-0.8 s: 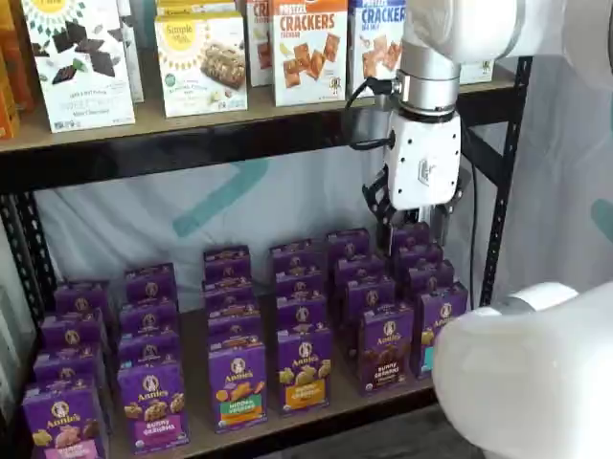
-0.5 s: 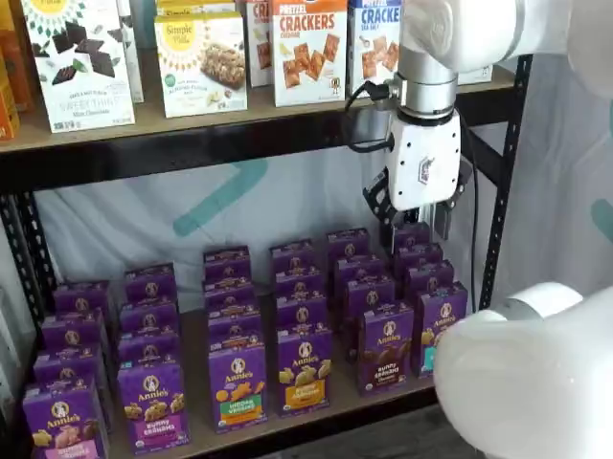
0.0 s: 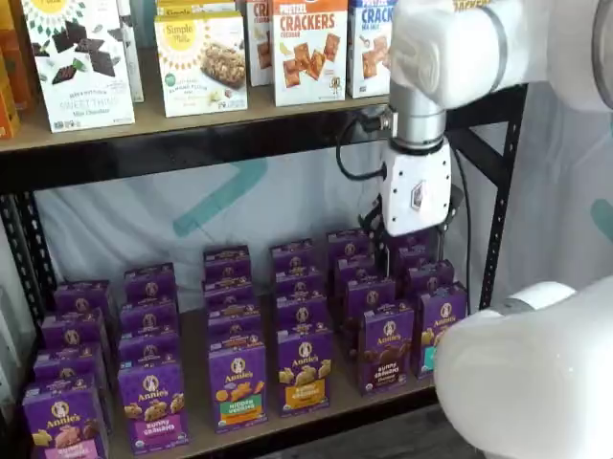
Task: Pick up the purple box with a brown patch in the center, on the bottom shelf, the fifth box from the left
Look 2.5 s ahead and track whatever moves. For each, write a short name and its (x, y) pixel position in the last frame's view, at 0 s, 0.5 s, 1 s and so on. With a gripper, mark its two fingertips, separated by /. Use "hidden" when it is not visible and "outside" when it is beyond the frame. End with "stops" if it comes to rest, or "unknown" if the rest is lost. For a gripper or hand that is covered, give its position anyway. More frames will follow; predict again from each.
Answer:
robot gripper: (385, 276)/(440, 263) (374, 305)/(427, 292) (371, 326)/(420, 312) (371, 332)/(419, 318) stops

